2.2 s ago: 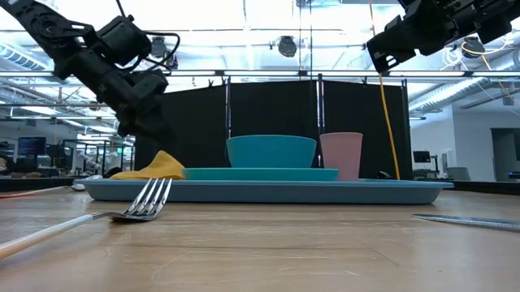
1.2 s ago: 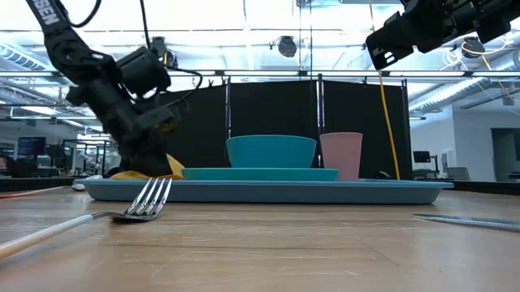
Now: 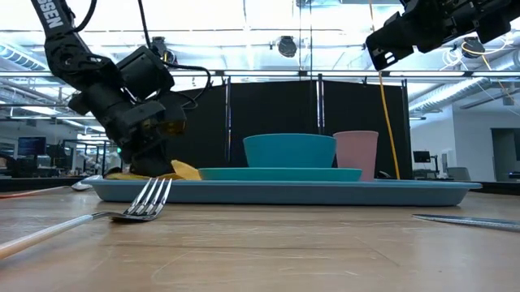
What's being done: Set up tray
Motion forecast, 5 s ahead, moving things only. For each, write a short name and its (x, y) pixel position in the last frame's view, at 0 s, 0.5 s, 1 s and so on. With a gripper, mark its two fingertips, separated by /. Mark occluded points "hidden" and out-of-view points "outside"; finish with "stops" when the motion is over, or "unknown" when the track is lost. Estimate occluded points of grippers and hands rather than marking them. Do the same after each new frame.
yellow cloth napkin: (158, 174) (155, 175) (153, 176) (172, 178) (172, 178) (177, 178) stops
robot's left gripper: (176, 191)/(176, 191) (184, 167)/(184, 167) (175, 183)/(175, 183) (186, 192)/(186, 192) (190, 183)/(191, 180) (185, 158)/(186, 155) (180, 128)/(180, 127) (193, 111)/(194, 110) (169, 140)/(170, 140) (168, 142)/(168, 141) (159, 121)/(159, 120)
robot's right gripper: (365, 43)/(364, 44) (361, 55)/(360, 56) (360, 51)/(359, 52) (359, 51)/(358, 52) (360, 52)/(359, 52) (360, 51)/(359, 52) (359, 51)/(358, 52) (344, 35)/(343, 35) (344, 36)/(343, 37) (340, 27)/(339, 27) (336, 21)/(336, 22)

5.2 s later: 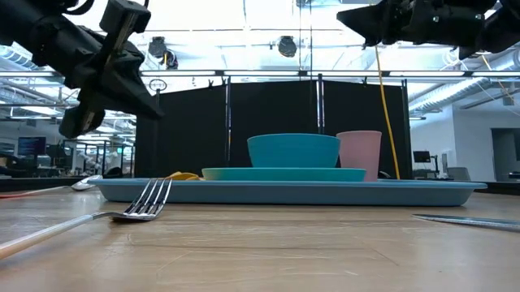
fork with orange handle: (78, 221) (78, 221) (78, 221) (78, 221) (78, 221) (78, 221) (78, 221) (78, 221) (83, 217) (86, 217) (95, 176)
robot's left gripper: (161, 118)/(161, 117) (163, 131)/(164, 128) (92, 142)/(101, 134) (54, 190)/(124, 146) (53, 220)/(110, 189) (70, 242)/(119, 219) (17, 258)/(69, 235) (18, 259)/(53, 245) (57, 249)/(64, 246) (87, 239)/(89, 238) (117, 207)/(117, 206)
robot's right gripper: (336, 18)/(336, 18) (339, 3)/(338, 4) (336, 15)/(335, 16) (334, 29)/(333, 30) (333, 37)/(333, 37) stops

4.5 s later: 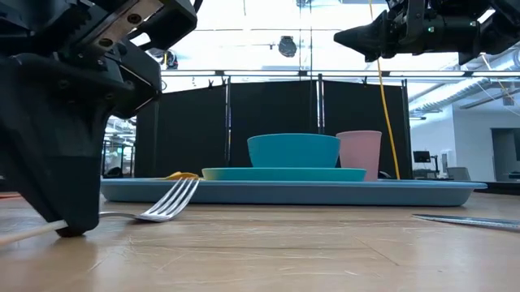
fork with orange handle: (86, 217) (95, 176) (103, 135) (114, 104) (139, 111) (163, 119) (170, 128) (165, 140) (163, 160) (164, 167) (165, 170)
robot's left gripper: (87, 239)/(89, 238) (117, 207)/(117, 206) (132, 143)/(132, 143) (151, 103)/(151, 103) (169, 121)/(169, 121) (183, 126)/(183, 126) (178, 125)/(179, 125) (172, 139)/(172, 139) (172, 155)/(172, 155) (172, 171)/(172, 171) (169, 179)/(169, 179)
robot's right gripper: (333, 39)/(333, 40) (333, 40)/(333, 40) (331, 44)/(331, 44) (330, 44)/(330, 45) (330, 46)/(330, 46) (330, 48)/(330, 48) (329, 49)/(328, 49) (324, 54)/(324, 54) stops

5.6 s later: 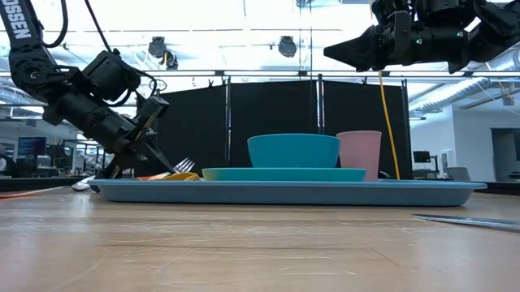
robot's left gripper: (165, 183)/(166, 182) (164, 184)/(167, 181) (157, 192)/(168, 179) (154, 194)/(168, 176) (153, 184)/(167, 166) (157, 165)/(169, 146) (168, 126)/(176, 103) (185, 93)/(188, 75) (152, 100)/(156, 96) (81, 141)/(102, 137) (53, 160)/(76, 159)

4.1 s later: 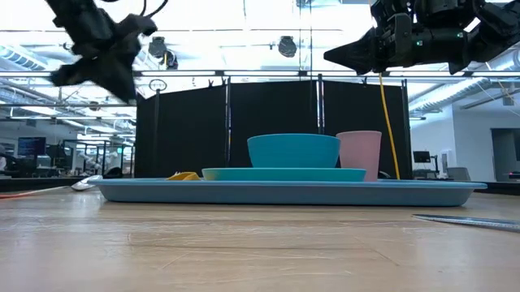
spoon with orange handle: (49, 190) (49, 190) (49, 190) (49, 190) (49, 190) (49, 190) (48, 190) (51, 189) (81, 172) (128, 152) (155, 160)
robot's left gripper: (134, 106)/(140, 102) (68, 150)/(94, 146) (53, 160)/(75, 160) (48, 179)/(68, 179) (53, 180)/(72, 181) (43, 193)/(63, 193) (58, 193)/(60, 193) (60, 193)/(61, 193) (90, 176)/(91, 176) (148, 139)/(149, 139) (182, 157)/(183, 156)

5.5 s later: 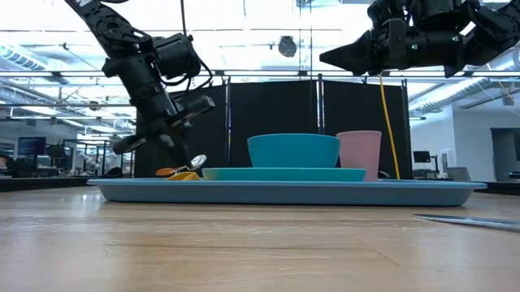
spoon with orange handle: (182, 167) (181, 175) (180, 179) stops
robot's left gripper: (189, 168)/(190, 168) (187, 176)/(187, 176) (186, 189)/(188, 188) (185, 189)/(194, 185) (186, 178)/(201, 171) (184, 143)/(196, 134) (186, 108)/(197, 99) (181, 92)/(187, 87) (184, 92)/(188, 86) (190, 65)/(192, 55) (185, 69)/(184, 59)
robot's right gripper: (319, 60)/(318, 60) (319, 60)/(318, 60) (319, 60)/(318, 60) (319, 61)/(318, 61) (319, 62)/(319, 63) (318, 59)/(318, 59) (318, 56)/(318, 57) (324, 73)/(324, 74) (364, 63)/(362, 73) outside/(516, 99) outside

